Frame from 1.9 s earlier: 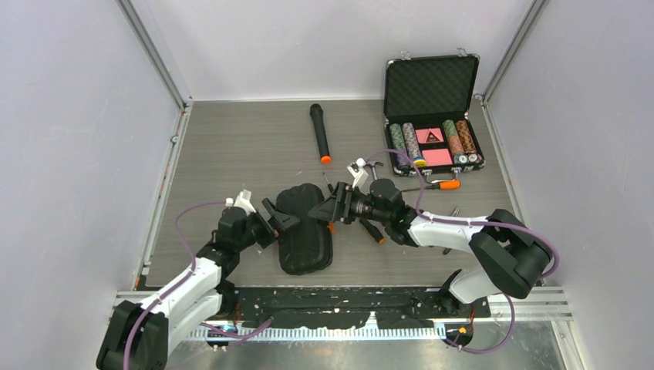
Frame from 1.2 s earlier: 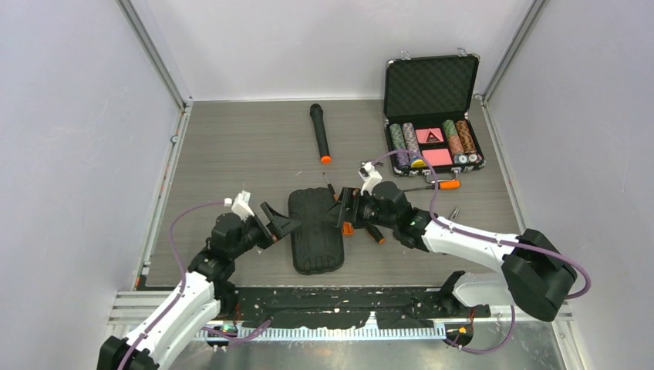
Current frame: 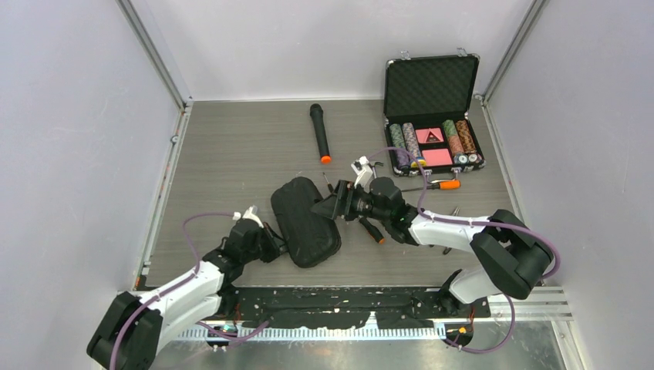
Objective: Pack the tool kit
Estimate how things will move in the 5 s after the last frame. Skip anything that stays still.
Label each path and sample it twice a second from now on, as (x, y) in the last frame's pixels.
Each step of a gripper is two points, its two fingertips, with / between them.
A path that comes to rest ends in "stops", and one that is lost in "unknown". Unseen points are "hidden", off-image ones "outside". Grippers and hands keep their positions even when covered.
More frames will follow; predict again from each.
black zippered tool case: (306, 222) (315, 228) (330, 235) (330, 235) (330, 235) (329, 235) (329, 235) (328, 235) (316, 230) (317, 226) (326, 223)
robot's left gripper: (292, 246)/(293, 246) (294, 244)/(294, 244) (290, 239)/(293, 237) (286, 233)/(310, 231) (291, 237)/(317, 235) (294, 235)/(309, 227) (300, 230)/(311, 223) (301, 229)/(311, 221) (298, 217)/(306, 209) (298, 214)/(304, 207) (297, 232)/(309, 222)
robot's right gripper: (312, 210)/(325, 210) (299, 208)/(306, 207) (293, 233)/(304, 232) (347, 211)/(366, 211) (345, 232)/(362, 234) (343, 236)/(357, 233) (346, 235)/(360, 227) (342, 230)/(358, 229) (327, 228)/(344, 232) (322, 227)/(339, 230) (317, 198)/(334, 196)

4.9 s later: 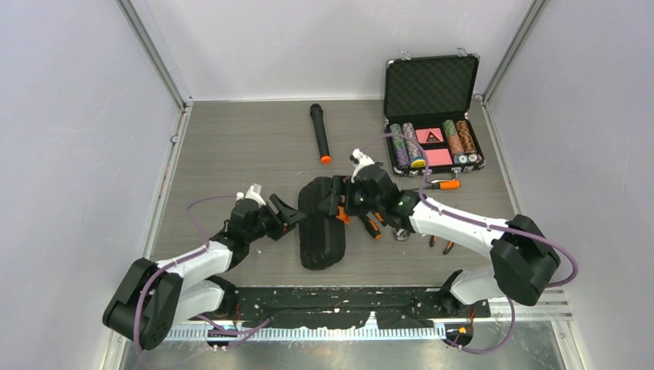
black zippered tool case: (322, 223) (335, 224) (334, 224) (334, 224) (330, 226) (313, 223) (282, 221) (284, 216) stops
robot's left gripper: (295, 225)/(305, 215) (292, 242)/(307, 230) (264, 243)/(284, 229) (261, 244)/(283, 231) (270, 248)/(290, 235) (251, 241)/(274, 228) (240, 235)/(266, 225) (245, 234)/(272, 225) (235, 221)/(262, 210) (227, 212)/(256, 207) (227, 211)/(257, 207)
robot's right gripper: (319, 205)/(341, 204) (305, 210)/(322, 202) (310, 209)/(335, 196) (357, 205)/(384, 197) (359, 212)/(374, 207) (354, 213)/(361, 210) (323, 220)/(331, 220) (321, 217)/(339, 218) (366, 200)/(383, 197) (362, 200)/(372, 196) (367, 203)/(370, 202)

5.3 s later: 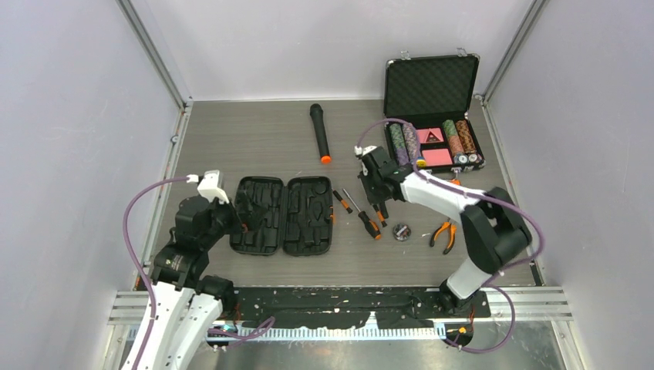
slim orange and black screwdriver: (373, 210) (372, 199) (367, 194) (358, 194) (327, 182) (320, 208) (316, 227) (315, 221) (320, 195) (317, 189) (315, 184)
robot's left gripper: (238, 210)/(266, 208) (281, 208)/(305, 212) (327, 205)/(350, 216) (346, 204)/(358, 211) (317, 198)/(319, 199) (297, 222)/(298, 223) (297, 234)/(297, 235) (294, 226)/(297, 239) (264, 192)/(291, 198) (295, 195)/(314, 189) (308, 191)/(320, 187)
robot's right gripper: (371, 199)/(374, 198) (376, 173)/(378, 174) (369, 183)/(370, 184) (366, 182)/(367, 183) (364, 184)/(380, 184) (353, 214)/(363, 184) (336, 240)/(334, 219) (333, 232)/(333, 231) (335, 210)/(336, 209) (322, 203)/(323, 203) (320, 204)/(321, 204)

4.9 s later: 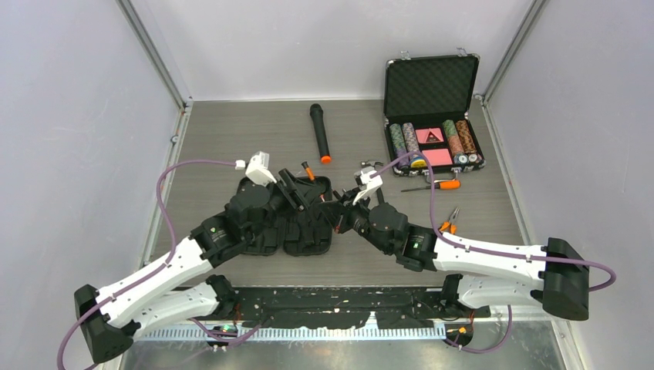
slim orange and black screwdriver: (315, 184) (313, 184) (310, 185) (272, 194) (251, 206) (237, 218) stops
robot's left gripper: (307, 191)/(320, 186) (313, 192)/(321, 189) (316, 190)/(317, 190) (271, 194)/(272, 193) (250, 209)/(251, 209) (239, 210)/(240, 210) (239, 217)/(240, 217) (239, 212)/(243, 212) (237, 213)/(242, 213) (237, 208)/(238, 208) (240, 201)/(240, 201)
robot's right gripper: (320, 204)/(321, 204) (319, 205)/(320, 205) (315, 209)/(317, 208) (324, 206)/(342, 199) (326, 211)/(341, 206) (319, 212)/(332, 208) stops

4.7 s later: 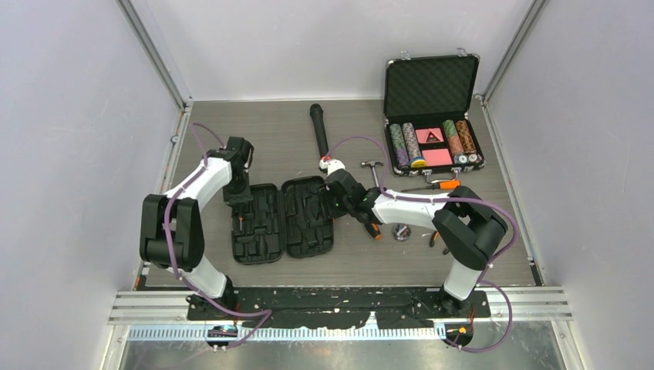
black zippered tool case: (282, 220) (282, 221) (282, 221) (285, 222) (302, 229) (316, 239) (320, 241) stops
slim orange and black screwdriver: (241, 220) (241, 218) (241, 218) (243, 219) (258, 222) (271, 237) (274, 240) (274, 240) (274, 240) (274, 241) (276, 251)
robot's left gripper: (239, 208)/(240, 208) (241, 200)/(241, 200) (241, 202)/(241, 202) (246, 203)/(246, 203) (249, 208)/(250, 207) (267, 218)/(268, 218) (270, 229)/(271, 229) (272, 231)/(272, 231) (272, 232)/(272, 232) (272, 231)/(273, 231) (273, 235)/(278, 233)
robot's right gripper: (321, 211)/(331, 207) (321, 211)/(331, 207) (321, 211)/(331, 207) (323, 211)/(332, 207) (344, 216)/(352, 211) (358, 221)/(366, 217) stops

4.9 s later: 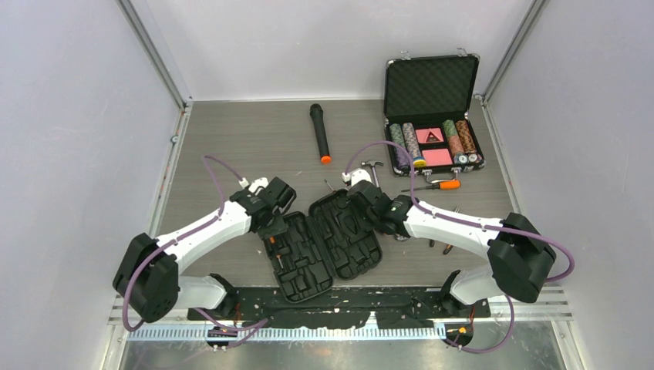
robot's left gripper: (273, 234)/(279, 231) (273, 248)/(275, 247) (275, 250)/(275, 250) (276, 234)/(277, 234) (272, 222)/(275, 221) (265, 210)/(273, 207) (257, 232)/(264, 228) (266, 241)/(272, 237) (267, 237)/(272, 233) (270, 235)/(275, 230) (272, 233)/(275, 230)
robot's right gripper: (359, 221)/(366, 217) (359, 221)/(366, 217) (359, 221)/(366, 217) (363, 220)/(370, 217) (361, 222)/(369, 220) (360, 223)/(368, 221) (353, 204)/(371, 197) (295, 214)/(302, 210) (281, 244)/(285, 241) stops

